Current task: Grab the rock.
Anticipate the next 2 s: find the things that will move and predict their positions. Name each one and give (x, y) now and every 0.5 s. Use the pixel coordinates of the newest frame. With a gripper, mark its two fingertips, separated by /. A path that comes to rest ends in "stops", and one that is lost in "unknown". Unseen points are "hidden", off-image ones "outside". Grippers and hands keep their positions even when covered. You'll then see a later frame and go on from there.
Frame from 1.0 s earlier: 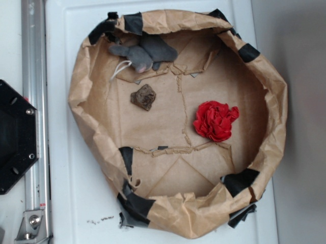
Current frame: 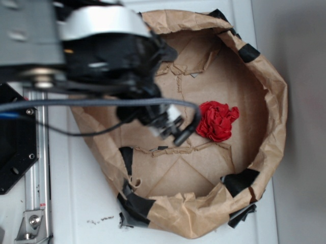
robot gripper: (131, 113)/(149, 67) (143, 112)/(155, 71) (148, 112)/(157, 77) (160, 110)/(167, 82) (173, 108)/(176, 87)

